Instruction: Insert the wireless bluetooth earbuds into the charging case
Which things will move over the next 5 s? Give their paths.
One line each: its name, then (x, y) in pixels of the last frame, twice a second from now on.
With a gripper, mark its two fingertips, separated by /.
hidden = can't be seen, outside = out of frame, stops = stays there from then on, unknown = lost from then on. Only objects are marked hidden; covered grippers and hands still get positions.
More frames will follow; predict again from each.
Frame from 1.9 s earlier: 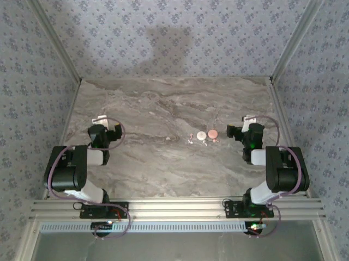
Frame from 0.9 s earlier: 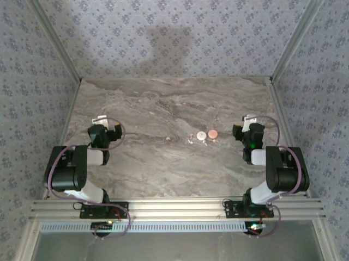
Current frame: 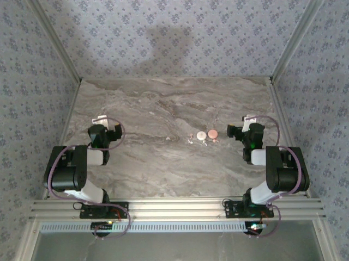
pink charging case: (213, 134) (213, 134) (213, 134) (213, 134) (213, 134) (213, 134) (213, 134) (203, 122) (183, 126) (173, 129) (172, 130)
robot's left gripper: (97, 127)/(116, 124) (102, 124)/(119, 123) (114, 114)/(129, 113) (121, 131)/(135, 129) (123, 132)/(137, 130) (124, 130)/(137, 128) (124, 130)/(138, 129) (138, 125)/(148, 125) (161, 126)/(168, 128) (166, 127)/(172, 129) (170, 128)/(173, 129)
robot's right gripper: (232, 125)/(250, 125) (236, 108)/(255, 111) (213, 131)/(230, 133) (209, 133)/(222, 134) (208, 135)/(219, 136) (208, 134)/(218, 135) (209, 135)/(218, 135) (202, 122)/(209, 120) (180, 133)/(184, 124) (172, 132)/(175, 122) (171, 133)/(174, 123)

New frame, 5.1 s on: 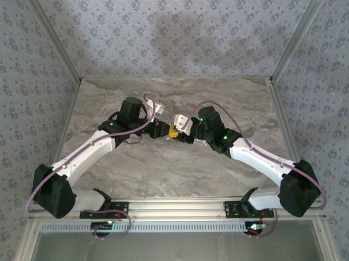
pink charging case: (172, 130) (174, 137) (177, 143) (176, 143) (176, 142) (176, 139) (175, 140) (175, 140) (175, 138) (174, 142) (173, 142)
robot's left gripper: (170, 128)/(172, 129) (171, 136)/(171, 137) (174, 143)/(175, 144) (174, 143)/(174, 145) (173, 142)/(174, 147) (174, 141)/(176, 150) (174, 141)/(175, 146) (174, 142)/(175, 145) (174, 142)/(174, 145) (172, 145)/(173, 147) (172, 145)/(173, 147)
robot's right gripper: (171, 133)/(174, 123) (182, 136)/(188, 121) (181, 143)/(182, 132) (179, 146)/(178, 138) (179, 143)/(179, 141) (179, 140)/(179, 138) (178, 141)/(178, 139) (178, 143)/(177, 135) (179, 133)/(180, 124) (189, 126)/(194, 119) (209, 139)/(216, 132)

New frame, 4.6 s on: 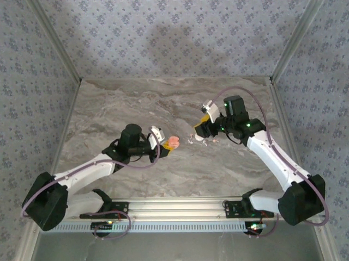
pink charging case: (173, 142) (173, 142) (173, 142) (173, 141) (173, 141) (173, 141) (176, 140) (181, 139) (186, 135) (187, 133) (187, 132)
pink earbud: (215, 141) hidden hidden hidden hidden hidden hidden (206, 128) (198, 127) (192, 129) (189, 131)
robot's left gripper: (172, 146)/(173, 148) (172, 145)/(173, 147) (172, 145)/(172, 146) (171, 145)/(172, 147) (171, 145)/(172, 147) (171, 145)/(172, 147) (172, 142)/(174, 144) (180, 142)/(181, 143) (187, 138)/(188, 140) stops
robot's right gripper: (195, 128)/(201, 121) (211, 136)/(217, 130) (214, 140)/(219, 134) (214, 141)/(218, 136) (212, 142)/(216, 137) (214, 141)/(217, 138) (214, 137)/(216, 135) (207, 127)/(208, 126) (199, 122)/(201, 122) (192, 127)/(194, 126) (190, 128)/(191, 127)

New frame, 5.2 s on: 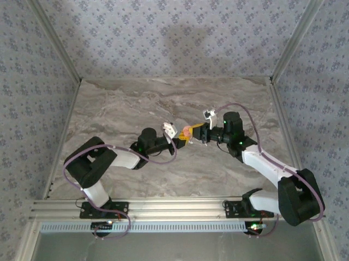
robot's right gripper: (190, 129)/(191, 128) (189, 130)/(191, 129) (190, 131)/(192, 129) (189, 130)/(194, 127) (190, 128)/(196, 124) (196, 128)/(201, 128) (192, 131)/(199, 132) (190, 130)/(196, 131) (189, 132)/(193, 132) (190, 133)/(193, 133) (192, 137)/(194, 136)

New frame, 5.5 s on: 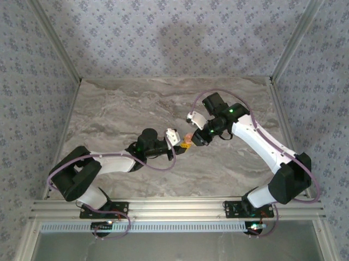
robot's right gripper: (193, 142)/(195, 139) (191, 137)/(197, 130) (195, 143)/(202, 138) (196, 136)/(203, 134) (194, 138)/(200, 136) (195, 139)/(201, 137) (196, 136)/(202, 134) (197, 131)/(203, 129) (194, 132)/(200, 131) (193, 135)/(198, 134) (194, 135)/(199, 134)

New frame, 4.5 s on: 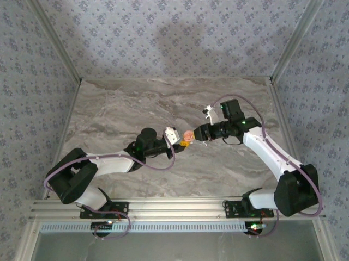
pink earbud: (191, 137) (196, 144) (201, 151) (205, 157) (208, 156) (208, 156) (207, 158) (205, 160) stops
robot's right gripper: (193, 135)/(198, 134) (194, 135)/(200, 134) (195, 134)/(201, 133) (196, 135)/(201, 134) (205, 146)/(212, 146) (202, 152)/(210, 151) (202, 157)/(209, 156) (204, 157)/(210, 156) (202, 156)/(208, 155) (204, 158)/(208, 157) (205, 159)/(209, 158)

